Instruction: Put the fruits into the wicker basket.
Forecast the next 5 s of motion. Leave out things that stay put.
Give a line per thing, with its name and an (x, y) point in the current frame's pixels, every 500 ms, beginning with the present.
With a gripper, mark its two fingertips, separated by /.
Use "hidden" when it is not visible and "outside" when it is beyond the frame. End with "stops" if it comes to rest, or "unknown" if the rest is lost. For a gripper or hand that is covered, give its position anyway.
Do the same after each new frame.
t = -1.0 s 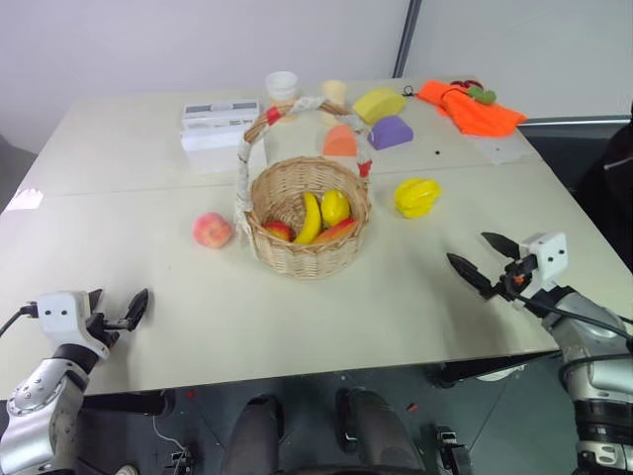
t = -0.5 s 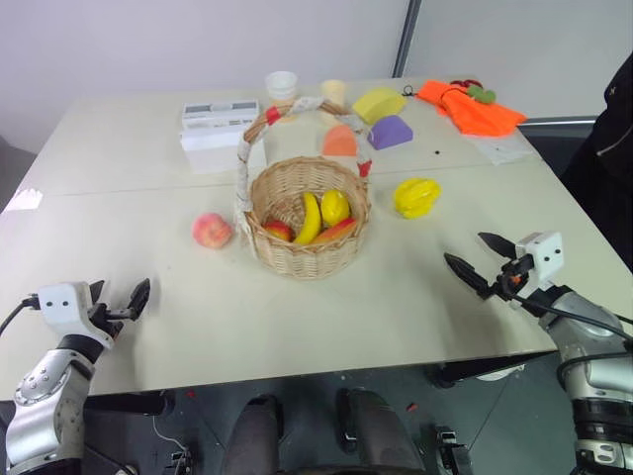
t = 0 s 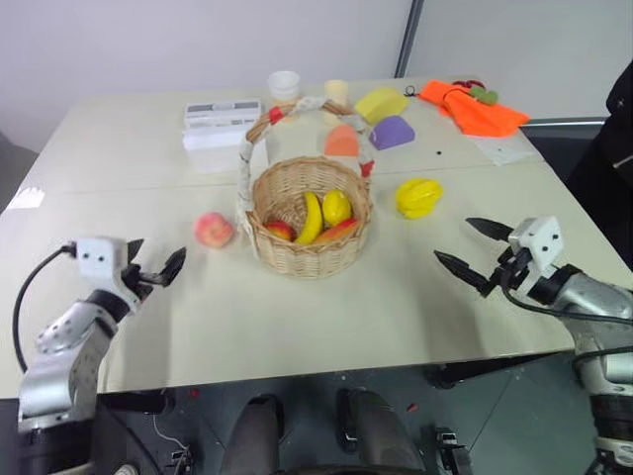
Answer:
pink peach: (213, 231) (213, 231) (201, 232) (259, 211) (292, 210) (282, 199) (281, 201) (280, 203) (284, 203) (287, 202) (282, 201)
yellow starfruit: (417, 197) (417, 197) (414, 197) (420, 199) (414, 197) (417, 194) (427, 189) (438, 184) (381, 188) (302, 203) (298, 210)
left gripper: (143, 238)/(186, 246) (196, 218)/(230, 228) (185, 217)/(216, 229) (244, 185)/(277, 212) (272, 199)/(302, 231) (254, 220)/(281, 256) (250, 217)/(278, 252) (246, 214)/(275, 248) (223, 216)/(253, 246) (215, 220)/(245, 249) (223, 215)/(251, 247)
right gripper: (433, 250)/(465, 219) (374, 255)/(395, 203) (365, 254)/(386, 198) (393, 228)/(421, 188) (402, 201)/(434, 180) (393, 182)/(420, 167) (405, 186)/(434, 171) (418, 190)/(447, 175) (361, 202)/(388, 177) (294, 214)/(322, 175) (351, 189)/(381, 167)

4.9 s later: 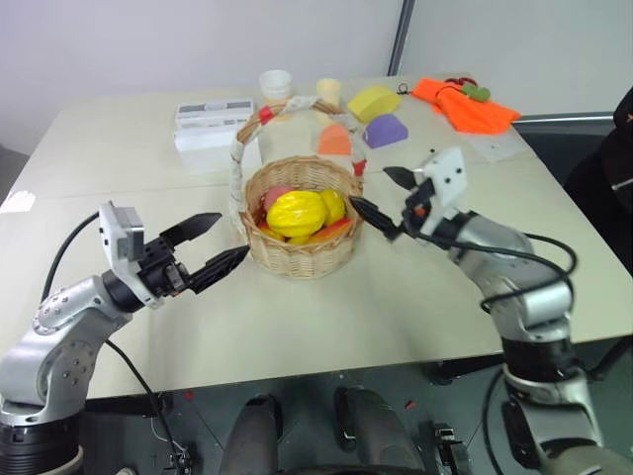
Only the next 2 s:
yellow starfruit: (297, 213) (303, 199) (416, 176) (458, 167) (456, 167)
wicker basket: (301, 202) (311, 191) (424, 170) (465, 163) (462, 163)
yellow banana: (305, 222) hidden (455, 179) (452, 179) (450, 178)
yellow lemon: (330, 208) (337, 210) (443, 196) (482, 190) (480, 190)
small red-yellow fruit: (271, 234) hidden (428, 173) (425, 173) (422, 173)
left gripper: (223, 214)/(250, 246) (224, 218)/(253, 249) (249, 213)/(277, 245) (222, 227)/(254, 250) (185, 243)/(220, 259)
right gripper: (348, 196)/(382, 168) (361, 161)/(378, 161) (471, 158)/(484, 158) (496, 189)/(528, 177) (431, 244)/(468, 215)

